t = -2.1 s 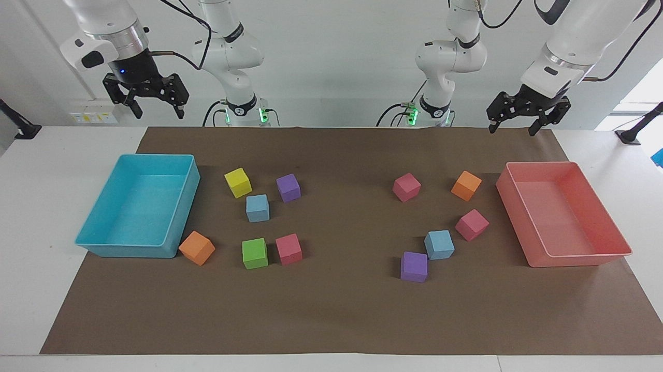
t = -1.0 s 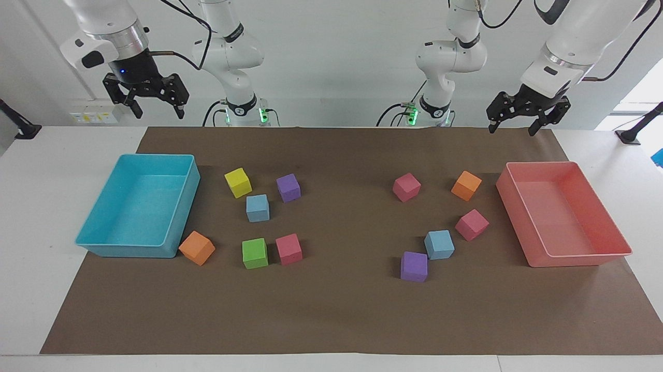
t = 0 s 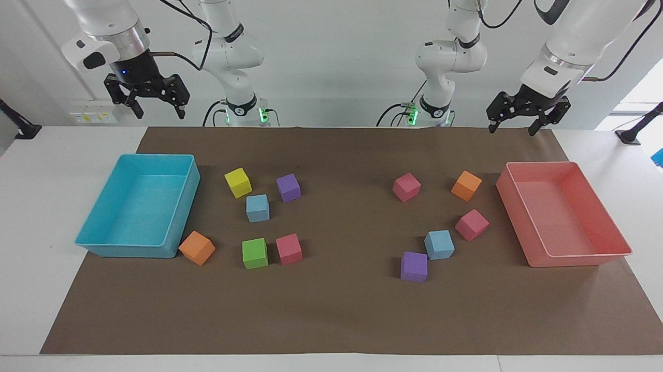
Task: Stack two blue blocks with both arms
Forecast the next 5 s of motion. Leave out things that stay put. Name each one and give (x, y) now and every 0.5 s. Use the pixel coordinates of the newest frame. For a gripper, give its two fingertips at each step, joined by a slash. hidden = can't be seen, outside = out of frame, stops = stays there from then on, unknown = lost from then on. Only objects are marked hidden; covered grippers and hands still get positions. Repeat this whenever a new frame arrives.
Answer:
robot's right gripper: (141, 115)/(180, 116) (142, 115)/(181, 116) (143, 115)/(182, 116) (152, 122)/(191, 122) (182, 151)/(219, 149) (204, 174)/(237, 170) (231, 187)/(261, 181) (239, 199)/(268, 192) (244, 209)/(271, 202) (241, 211)/(268, 203) (247, 211)/(264, 205)

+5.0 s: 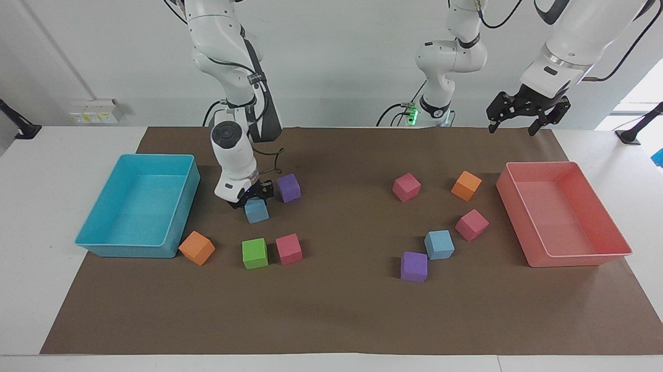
blue block: (256, 209) (255, 207) (253, 193) (287, 192) (314, 200) (326, 207) (336, 207) (344, 211) stops
robot's left gripper: (495, 130)/(532, 132) (495, 130)/(532, 132) (495, 129)/(532, 131) (500, 130)/(537, 131) (500, 130)/(537, 131) (500, 130)/(537, 131) (502, 133)/(539, 134) (504, 140)/(542, 141) (502, 153)/(539, 155) (501, 160)/(539, 160) (500, 174)/(539, 175)
robot's right gripper: (247, 211)/(264, 205) (246, 208)/(264, 203) (243, 191)/(262, 188) (278, 191)/(297, 189) (307, 198)/(326, 197) (316, 205)/(335, 204) (332, 206)/(350, 206) (334, 211)/(352, 210) (335, 212)/(352, 211) (333, 212)/(353, 210) (329, 206)/(359, 202)

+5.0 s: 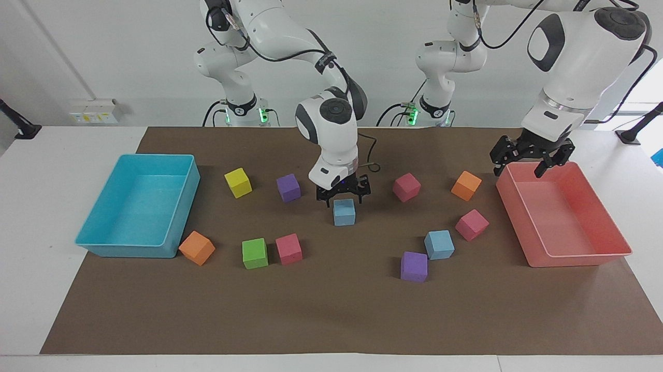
blue block: (439, 245) (439, 245) (439, 245) (439, 245) (439, 245) (439, 245) (439, 244) (438, 239) (431, 221) (393, 210) (367, 202)
robot's left gripper: (500, 172)/(538, 173) (482, 196)/(519, 197) (442, 241)/(474, 241) (435, 242)/(465, 242) (427, 248)/(456, 247) (427, 248)/(455, 247) (430, 248)/(450, 248) (431, 244)/(448, 243) (424, 225)/(442, 224) (384, 212)/(402, 212) (356, 202)/(374, 202)
robot's right gripper: (330, 207)/(359, 204) (313, 186)/(344, 182) (295, 200)/(323, 188) (310, 205)/(316, 202) (319, 211)/(319, 211) (324, 218)/(324, 217) stops

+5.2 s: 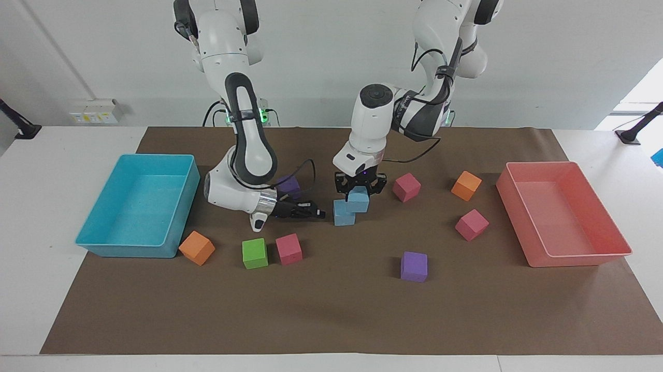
blue block: (357, 198) (345, 202) stops
robot's left gripper: (348, 201)/(366, 201) (335, 205)/(353, 205) stops

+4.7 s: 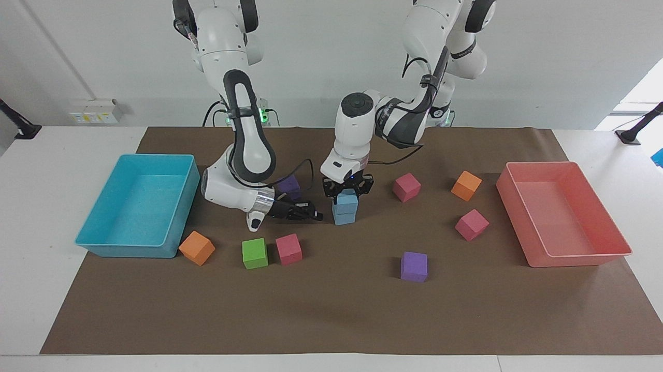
robot's left gripper: (336, 204)/(355, 202) (336, 203)/(355, 202) (333, 202)/(359, 200) (331, 201)/(360, 199) (353, 196)/(383, 192) (415, 171)/(448, 169) (470, 160)/(505, 160) (497, 149)/(534, 150) (495, 135)/(533, 137) (491, 129)/(529, 131) (489, 127)/(527, 129)
robot's right gripper: (321, 219)/(322, 219) (319, 221)/(320, 221) (318, 220)/(318, 220) (321, 221)/(322, 221) (324, 220)/(324, 220) (295, 221)/(297, 221) (237, 212)/(260, 207) (180, 196)/(214, 191) (143, 162)/(181, 160) (131, 124)/(170, 123) (134, 115)/(174, 114)

